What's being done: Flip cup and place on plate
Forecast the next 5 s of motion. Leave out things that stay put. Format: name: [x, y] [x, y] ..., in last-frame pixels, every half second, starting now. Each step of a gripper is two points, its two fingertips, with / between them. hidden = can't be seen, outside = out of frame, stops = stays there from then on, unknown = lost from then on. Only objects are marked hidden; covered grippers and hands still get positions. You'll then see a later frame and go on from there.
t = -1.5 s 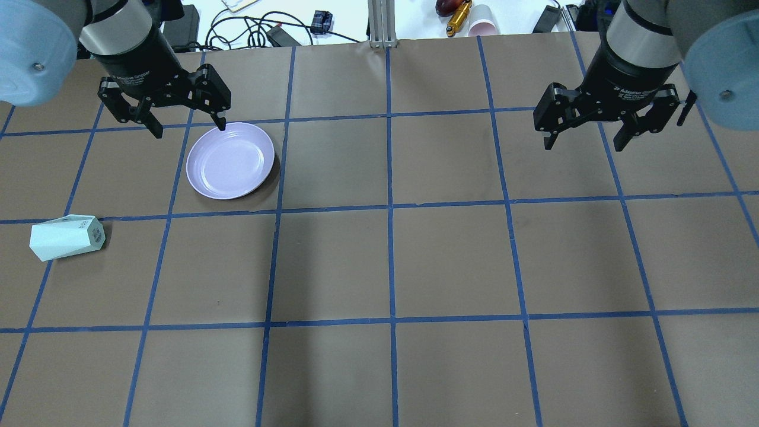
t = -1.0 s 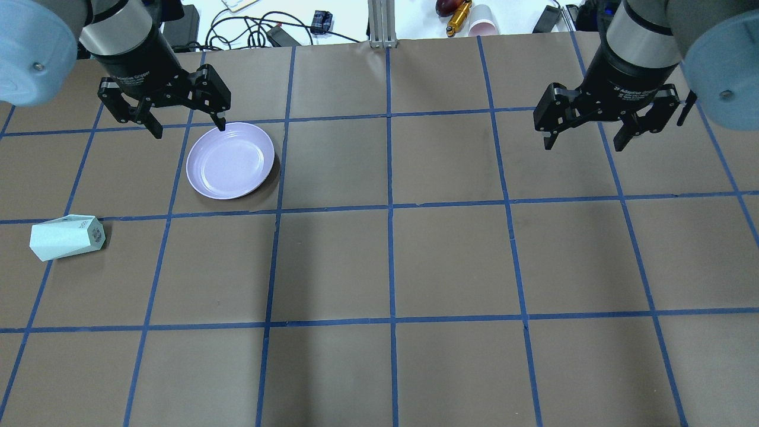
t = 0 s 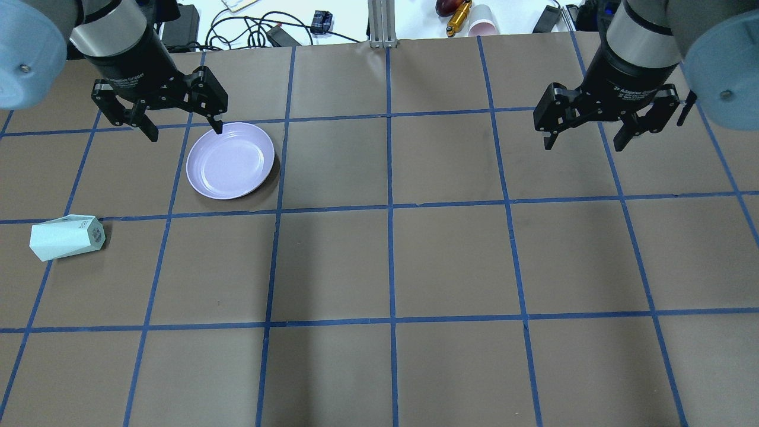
left gripper: [154, 140]/[219, 132] [151, 139]/[216, 132] [146, 139]/[212, 132] [121, 140]/[185, 131] [67, 148]/[131, 135] [20, 156]/[81, 142] [11, 177]/[50, 162] [2, 197]/[19, 183] [0, 209]/[19, 198] [0, 220]/[25, 212] [14, 222]/[41, 213]

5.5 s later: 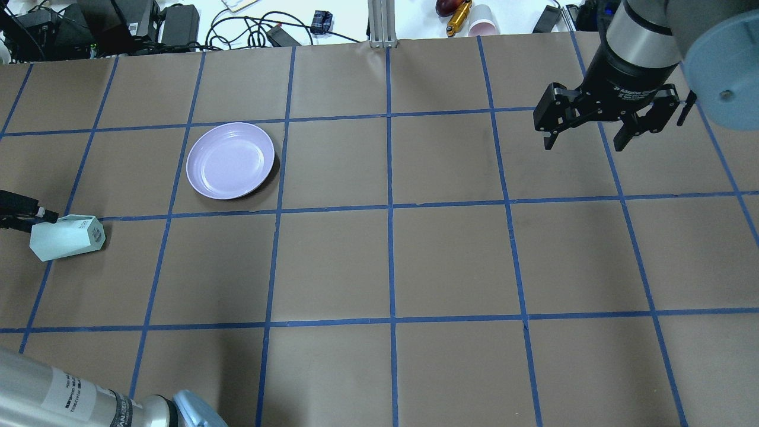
mint green faceted cup: [66, 237] [66, 237] [65, 234] [57, 228] [42, 216] [32, 189] [66, 145] [135, 119] [183, 123] [205, 134] [214, 142]
left gripper: [36, 225]/[57, 218] [56, 227]/[68, 224] [62, 226]/[71, 223] [57, 221]/[65, 217] [49, 213]/[57, 209] [44, 186]/[51, 182] [82, 144]/[91, 141] [150, 120]/[159, 117] [196, 123]/[204, 120] [216, 134]/[225, 131] [222, 139]/[235, 137]

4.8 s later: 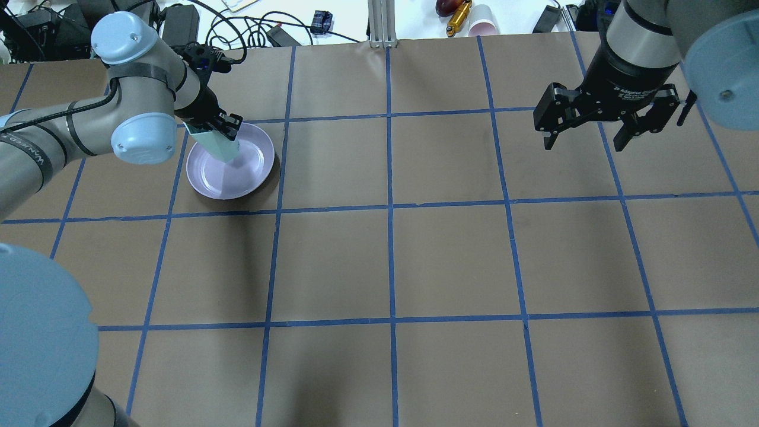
left gripper: [224, 139]/[234, 136] [217, 139]/[239, 139] [211, 140]/[244, 142] [200, 134]/[244, 138] [182, 122]/[231, 121] [159, 119]/[215, 115] [170, 119]/[230, 113] [178, 129]/[240, 123] [171, 137]/[235, 131] [171, 143]/[235, 137] [170, 144]/[234, 138]

